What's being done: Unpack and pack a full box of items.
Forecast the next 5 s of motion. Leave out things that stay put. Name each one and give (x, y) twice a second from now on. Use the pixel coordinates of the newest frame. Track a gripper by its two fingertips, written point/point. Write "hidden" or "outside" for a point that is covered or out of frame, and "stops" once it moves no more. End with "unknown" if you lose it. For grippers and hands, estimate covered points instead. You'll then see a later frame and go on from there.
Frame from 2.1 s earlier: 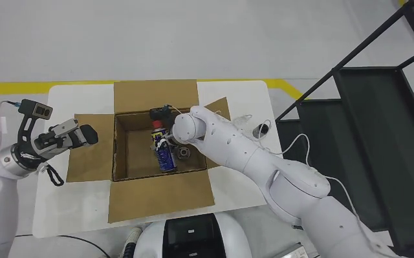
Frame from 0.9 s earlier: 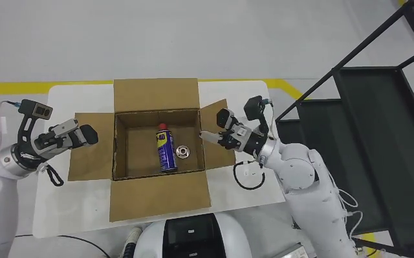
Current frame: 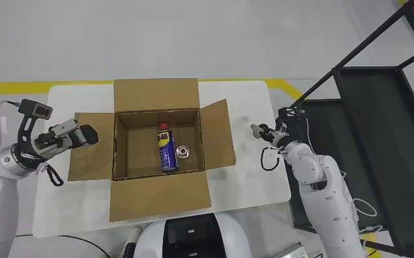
dark metal cylindrical sleeve: (261, 131) (261, 131) (261, 131) (261, 131) (263, 127) (242, 125) (204, 124) (180, 131) (166, 138) (157, 142) (152, 144)
robot's right gripper: (250, 126)/(278, 127) (248, 128)/(277, 128) (250, 126)/(280, 129) (247, 127)/(273, 130) (253, 126)/(266, 127) (253, 110)/(268, 108) (198, 118)/(214, 106) (167, 136)/(179, 123) (165, 140)/(176, 126) (137, 157)/(144, 141) (137, 153)/(143, 139)

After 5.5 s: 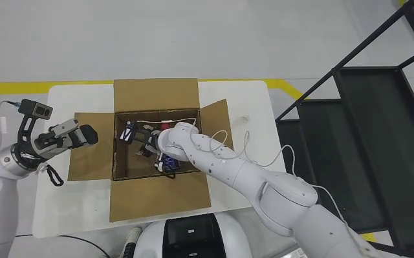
robot's left gripper: (99, 131)/(73, 122) (99, 131)/(73, 122) (90, 153)/(63, 147) (89, 154)/(60, 151) (67, 139)/(58, 128) (90, 138)/(73, 125) (114, 144)/(83, 129) (135, 151)/(119, 134) (133, 155)/(123, 139) (132, 154)/(116, 141) (126, 151)/(106, 140)
robot's right gripper: (136, 157)/(149, 128) (124, 161)/(142, 123) (168, 165)/(184, 127) (173, 165)/(188, 127) (199, 152)/(213, 123) (225, 140)/(238, 122) (218, 142)/(235, 132) (170, 166)/(186, 146) (163, 168)/(183, 147) (203, 189)/(219, 172) (192, 218)/(197, 192)

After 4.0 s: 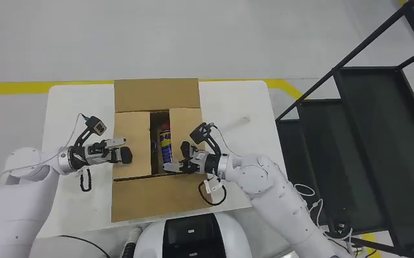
robot's left gripper: (133, 155)/(123, 139) (132, 154)/(116, 141) (126, 151)/(106, 140) (112, 140)/(84, 131) (113, 140)/(85, 131) (111, 104)/(90, 88) (109, 98)/(89, 82) (100, 88)/(92, 74) (121, 93)/(122, 82) (126, 89)/(112, 77) (127, 109)/(109, 96)
robot's right gripper: (163, 168)/(183, 147) (203, 189)/(219, 172) (192, 218)/(197, 192) (188, 187)/(189, 165) (182, 174)/(188, 156) (181, 171)/(188, 154) stops

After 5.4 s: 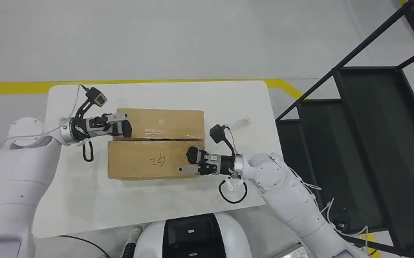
clear tape strip: (230, 130) (230, 130) (230, 130) (230, 130) (230, 130) (230, 130) (228, 130) (227, 129) (221, 131) (214, 134) (207, 135)
robot's left gripper: (134, 128)/(124, 115) (131, 129)/(119, 115) (125, 137)/(120, 124) stops
robot's right gripper: (181, 171)/(188, 154) (180, 167)/(189, 153) (181, 163)/(192, 149) (200, 160)/(208, 147) (207, 162)/(210, 159) (203, 147)/(203, 147) (208, 142)/(203, 138) (210, 146)/(207, 135) (202, 149)/(201, 133) (190, 150)/(191, 133) (174, 148)/(180, 133)

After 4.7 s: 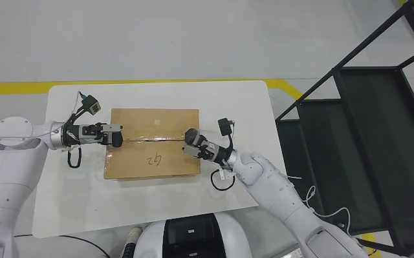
clear tape strip: (212, 135) (205, 135) (198, 136) (193, 136) (190, 136) (186, 136) (182, 137) (176, 137) (169, 137) (162, 137) (157, 137)
robot's left gripper: (123, 140)/(120, 127) (123, 140)/(120, 127) (123, 140)/(120, 127) (123, 140)/(120, 127) (123, 140)/(120, 127) (126, 140)/(124, 127) (122, 135)/(117, 122) (111, 123)/(95, 108) (92, 114)/(63, 96) (91, 116)/(61, 99) (87, 117)/(55, 100)
robot's right gripper: (184, 150)/(187, 134) (168, 148)/(175, 133) (156, 148)/(165, 133) (166, 140)/(174, 128) (166, 129)/(166, 129) (163, 129)/(163, 129) (153, 137)/(153, 137) (150, 140)/(150, 139) (142, 143)/(151, 135) (127, 155)/(145, 136) (111, 157)/(131, 138)

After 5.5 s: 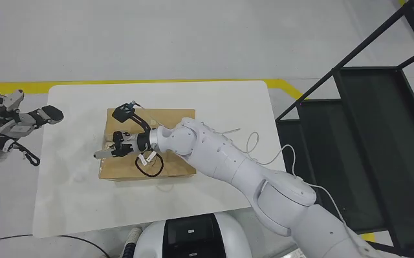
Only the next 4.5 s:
robot's left gripper: (61, 109)/(18, 92) (49, 104)/outside (62, 103)/(17, 83) (67, 102)/(24, 82) (70, 101)/(29, 80) (70, 97)/(27, 76) (86, 103)/(50, 82) (103, 123)/(93, 101) (116, 124)/(111, 104) (120, 131)/(115, 114)
robot's right gripper: (95, 157)/(117, 139) (88, 154)/(111, 137) (116, 139)/(132, 126) (133, 139)/(143, 122) (187, 137)/(190, 112) (209, 132)/(210, 109) stops

